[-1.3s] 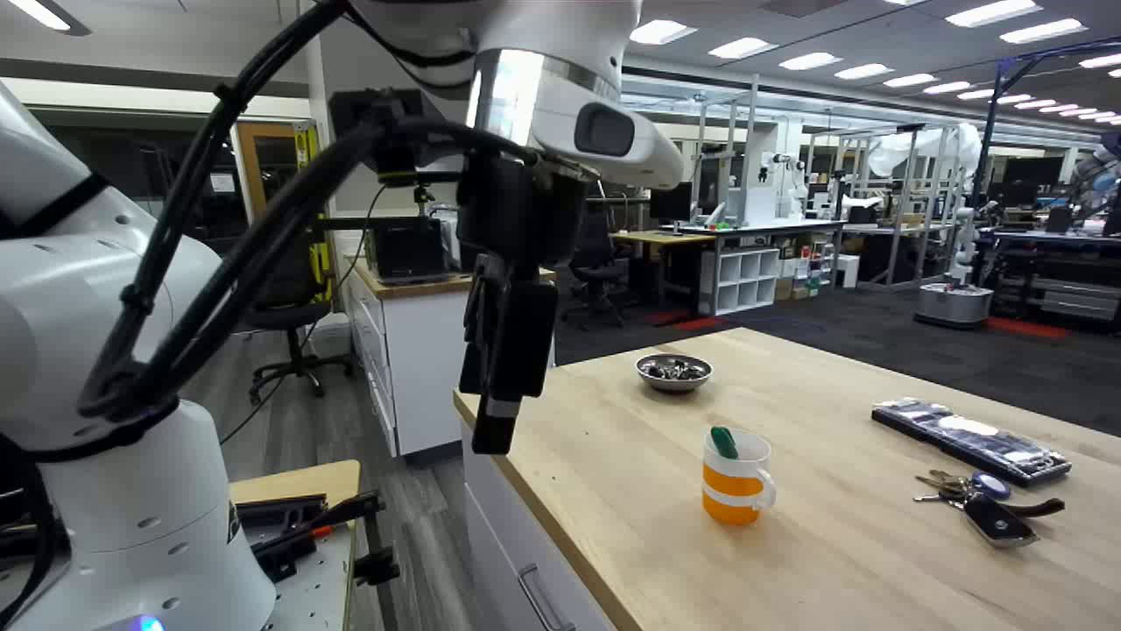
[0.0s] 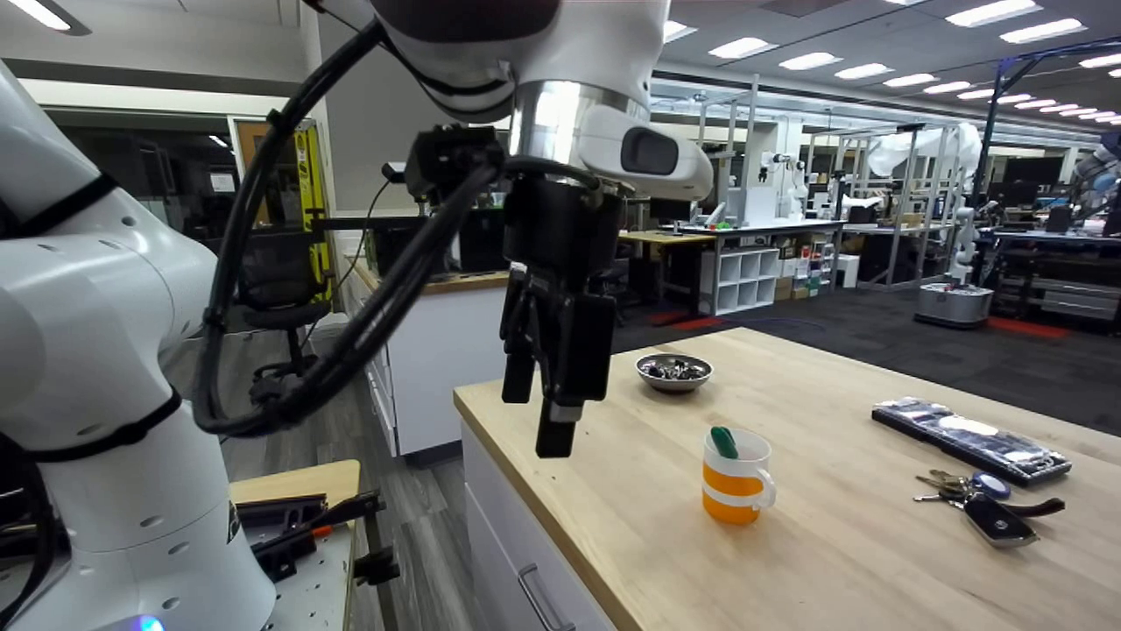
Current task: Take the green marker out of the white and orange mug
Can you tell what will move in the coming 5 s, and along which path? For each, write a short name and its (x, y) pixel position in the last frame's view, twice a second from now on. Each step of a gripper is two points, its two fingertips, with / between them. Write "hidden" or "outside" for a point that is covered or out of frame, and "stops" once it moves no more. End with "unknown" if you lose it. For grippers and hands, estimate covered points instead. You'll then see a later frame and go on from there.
black robot gripper: (554, 454)/(515, 400) (636, 450)/(579, 398) (699, 436)/(627, 386) (732, 433)/(653, 391) (746, 436)/(664, 394) (755, 448)/(671, 405) (764, 459)/(679, 416) (770, 469)/(687, 427) (769, 474)/(697, 438) (749, 469)/(717, 453) (742, 463)/(715, 449)

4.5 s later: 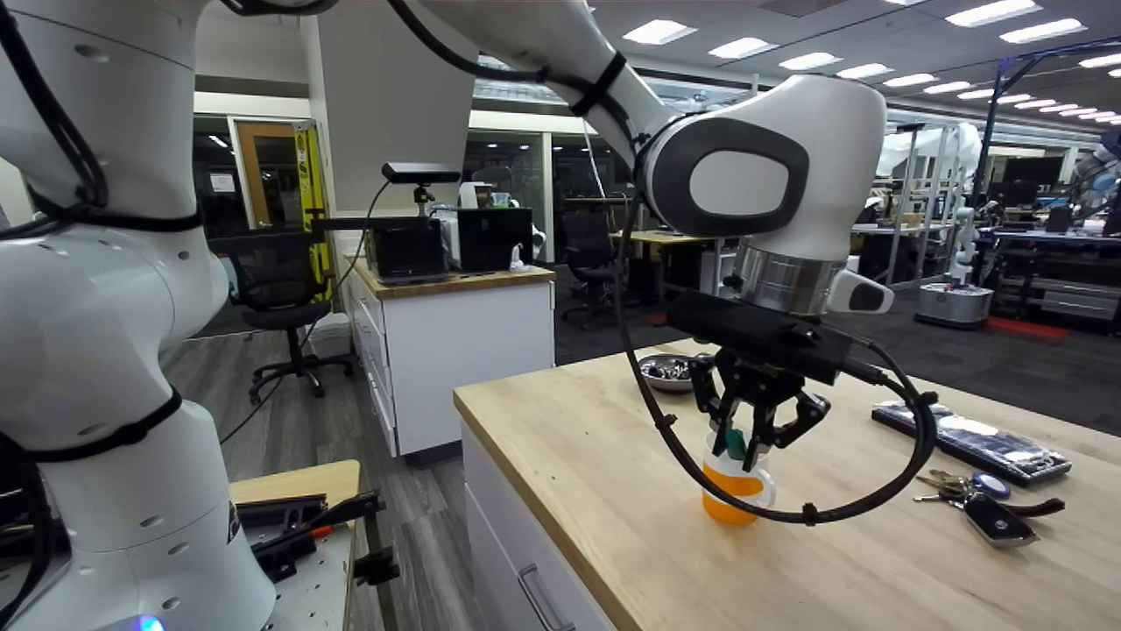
green marker: (739, 471) (736, 467) (732, 437) (733, 380) (724, 351) (701, 351) (674, 363) (657, 382) (645, 401) (635, 424) (627, 442)
black robot gripper: (748, 468)/(718, 454) (741, 463)/(715, 449) (736, 434)/(710, 423) (742, 381)/(714, 373) (733, 345)/(708, 340) (705, 339)/(684, 336) (673, 350)/(656, 346) (652, 373)/(637, 368) (641, 393)/(623, 384) (639, 406)/(608, 390) (638, 415)/(597, 394)

